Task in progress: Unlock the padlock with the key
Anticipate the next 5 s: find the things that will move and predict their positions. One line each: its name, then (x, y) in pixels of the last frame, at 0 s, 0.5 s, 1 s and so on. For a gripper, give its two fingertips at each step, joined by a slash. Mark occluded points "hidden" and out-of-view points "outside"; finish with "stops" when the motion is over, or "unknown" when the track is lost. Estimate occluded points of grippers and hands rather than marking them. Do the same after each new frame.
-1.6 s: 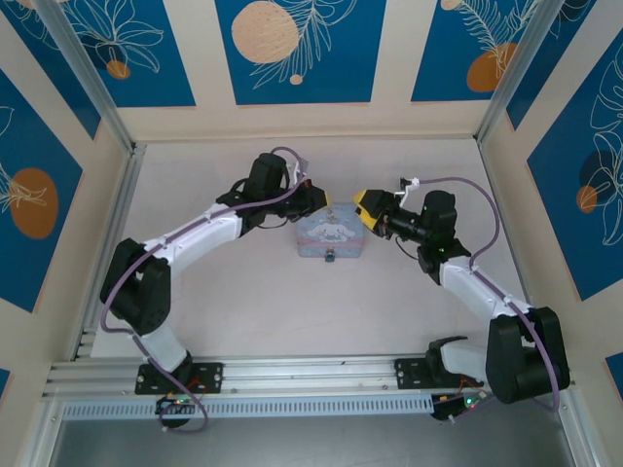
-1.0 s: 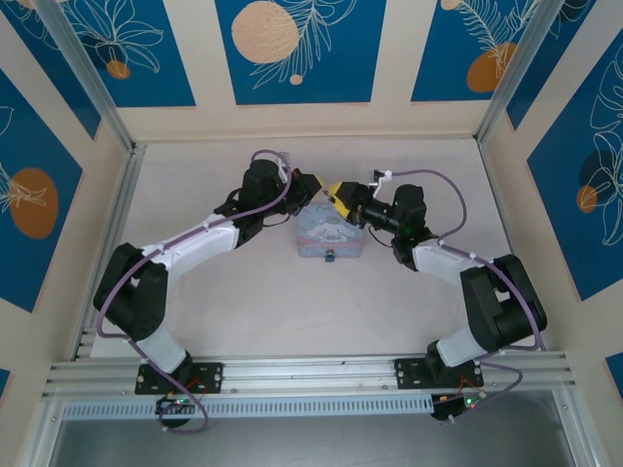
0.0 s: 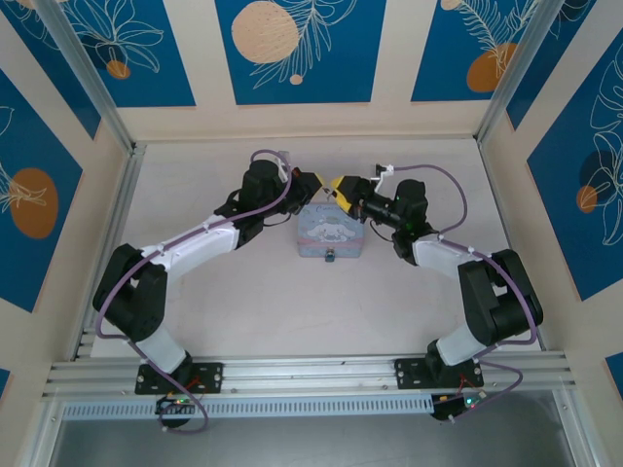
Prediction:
robot's left gripper: (323, 183)/(323, 183) (323, 183)/(323, 183) (324, 185)/(324, 185) (324, 185)/(324, 185) (324, 185)/(324, 185) (323, 184)/(323, 184) (322, 183)/(322, 183) (322, 182)/(322, 182) (322, 183)/(322, 182) (320, 183)/(320, 183) (305, 200)/(325, 180)
robot's right gripper: (332, 182)/(333, 191) (325, 184)/(326, 188) (326, 190)/(326, 192) (326, 192)/(327, 195) (327, 193)/(327, 195) (327, 193)/(327, 193) (325, 190)/(326, 192) (325, 190)/(325, 192) (325, 190)/(325, 191) (324, 191)/(324, 191) (332, 195)/(332, 196)

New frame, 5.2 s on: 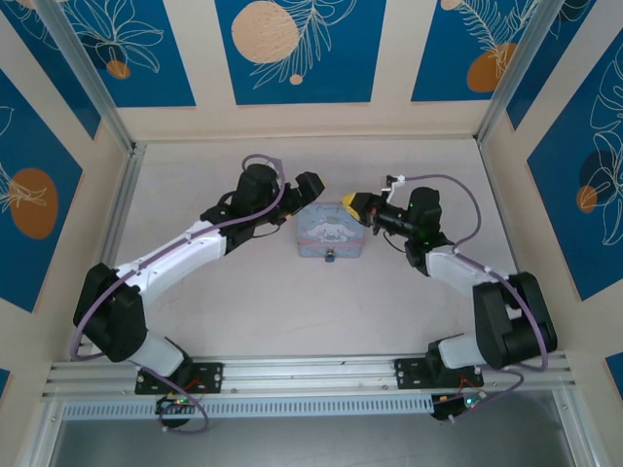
light blue tin box: (330, 231) (330, 231) (330, 231) (330, 231) (331, 230) (331, 229) (333, 227) (338, 224) stops
small keys on a ring: (340, 205) (362, 232) (358, 249) (355, 251) (355, 242) (355, 234) (354, 227) (354, 227) (352, 227) (366, 214) (378, 205)
small teal padlock: (330, 256) (330, 256) hidden hidden hidden hidden (331, 253) (339, 249) (338, 245) stops
robot's left gripper: (298, 204)/(321, 186) (294, 248)/(327, 243) (310, 259)/(340, 262) (315, 248)/(346, 251) (311, 259)/(341, 264) (317, 262)/(345, 268) (325, 255)/(351, 263) (337, 254)/(361, 262) (335, 249)/(359, 255) (318, 249)/(345, 255) (305, 245)/(333, 250)
robot's right gripper: (344, 199)/(344, 199) (367, 227)/(367, 228) (364, 244)/(364, 245) (361, 247)/(361, 247) (355, 240)/(356, 241) (360, 218)/(360, 219) (359, 223)/(359, 223) (359, 223)/(359, 224) (357, 224)/(358, 224) (364, 204)/(365, 204) (383, 202)/(383, 202)

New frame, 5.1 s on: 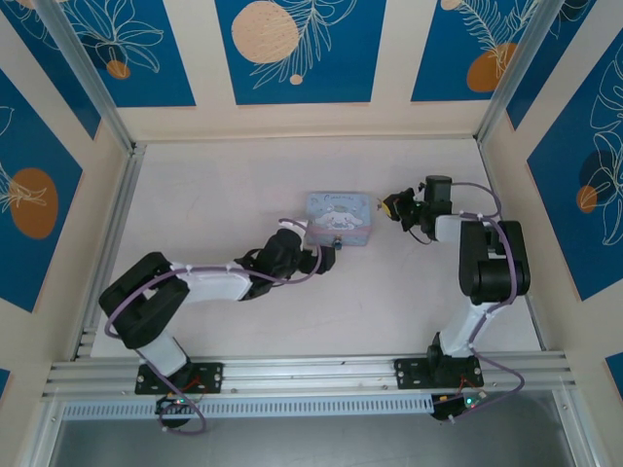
light blue tin box: (339, 219) (319, 224) (319, 224) (322, 219) (325, 215) (330, 210) stops
small keys on a ring: (379, 205) (347, 206) (356, 194) (333, 211) (333, 216) (333, 216) (334, 215) (337, 213) (338, 212) (340, 211) (350, 212)
small teal padlock: (337, 244) (322, 249) (323, 249) (323, 245) (326, 241) (331, 236) hidden hidden hidden hidden hidden
robot's left gripper: (302, 245)/(330, 250) (297, 248)/(326, 252) (300, 258)/(327, 262) (310, 252)/(337, 257) (317, 242)/(344, 247) (330, 237)/(355, 243) (334, 234)/(357, 235) (336, 234)/(349, 232) (335, 235)/(343, 233) (337, 235)/(338, 235) (330, 235)/(331, 235)
robot's right gripper: (383, 202)/(383, 203) (351, 202)/(352, 203) (360, 192)/(361, 193) (337, 208)/(337, 208) (337, 212)/(337, 213) (336, 212)/(337, 213) (338, 211)/(338, 212) (341, 210)/(341, 211) (342, 210)/(343, 210) (343, 209)/(343, 210) (357, 210)/(357, 210)

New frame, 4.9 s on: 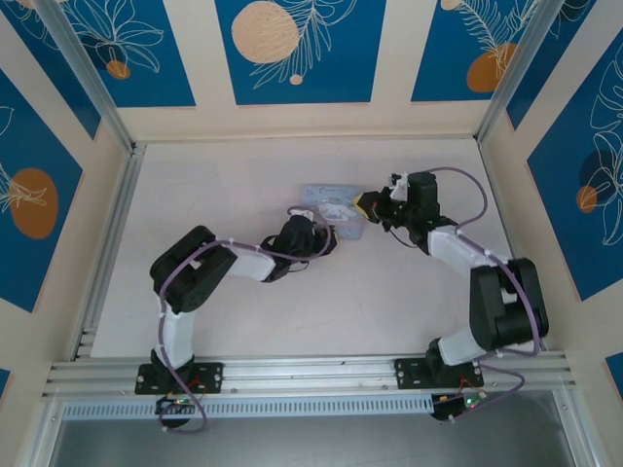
small keys on a ring: (349, 204) (351, 243) (351, 263) (348, 253) (346, 243) (343, 239) (343, 238) (342, 237) (341, 235) (339, 233) (338, 231)
robot's left gripper: (333, 237)/(334, 237) (325, 231)/(326, 230) (330, 229)/(331, 228) (335, 227)/(335, 226) (335, 225)/(336, 224) stops
robot's right gripper: (355, 202)/(355, 202) (361, 255)/(361, 255) (354, 262)/(355, 263) (353, 250)/(354, 250) (352, 240)/(352, 240) (348, 235)/(348, 236) (347, 234)/(347, 235) (348, 234)/(348, 235) (348, 234)/(348, 235) (346, 231)/(346, 232) (343, 228)/(343, 229)

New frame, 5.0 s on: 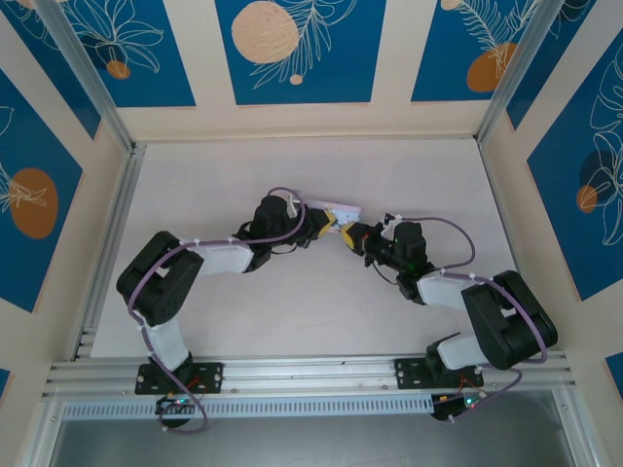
robot's right gripper: (343, 228)/(343, 229) (342, 229)/(342, 230) (343, 225)/(343, 225) (336, 227)/(336, 227) (340, 224)/(339, 225) (341, 222)/(341, 223) (335, 222)/(335, 223) (333, 219)/(333, 220) (344, 217)/(347, 234) (341, 234)/(353, 237) (332, 242)/(346, 237)

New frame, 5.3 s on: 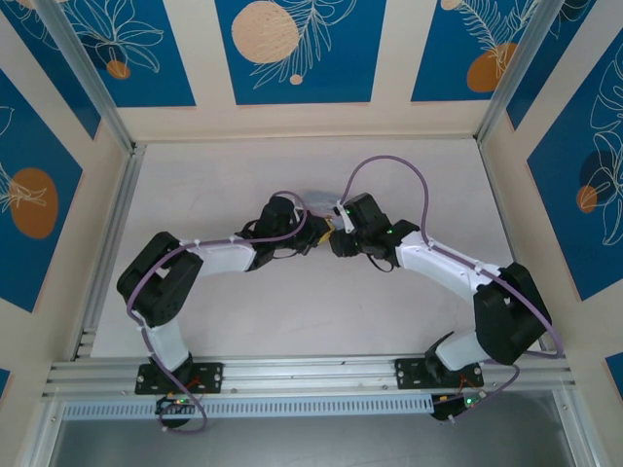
light blue tin box: (328, 213) (328, 212) (327, 211) (331, 224) (334, 234) (334, 234) (334, 234) (331, 227) (328, 220) (325, 214) (323, 212)
small keys on a ring: (336, 234) (335, 234) (334, 233) (332, 250) (330, 264) (326, 269) (325, 269) (325, 264) (324, 259) (324, 255) (324, 254)
small teal padlock: (329, 226) (329, 225) (328, 224) (327, 240) (326, 254) (324, 257) (324, 258) (325, 252) (325, 246) (325, 241) (326, 238)
robot's left gripper: (332, 231)/(333, 230) (333, 230)/(333, 229) (331, 229)/(332, 228) (331, 233)/(332, 232) (327, 259)/(328, 258) (314, 268)/(330, 257) (285, 246)/(307, 229) (283, 242)/(307, 226) (282, 226)/(309, 213) (280, 217)/(307, 205) (280, 219)/(306, 206)
robot's right gripper: (336, 241)/(350, 236) (335, 238)/(345, 233) (338, 235)/(339, 234) (337, 239)/(354, 237) (330, 251)/(344, 257) (326, 253)/(340, 259) (328, 269)/(342, 275) (338, 227)/(352, 234) (334, 253)/(346, 259) (324, 255)/(337, 258) (324, 249)/(337, 252)

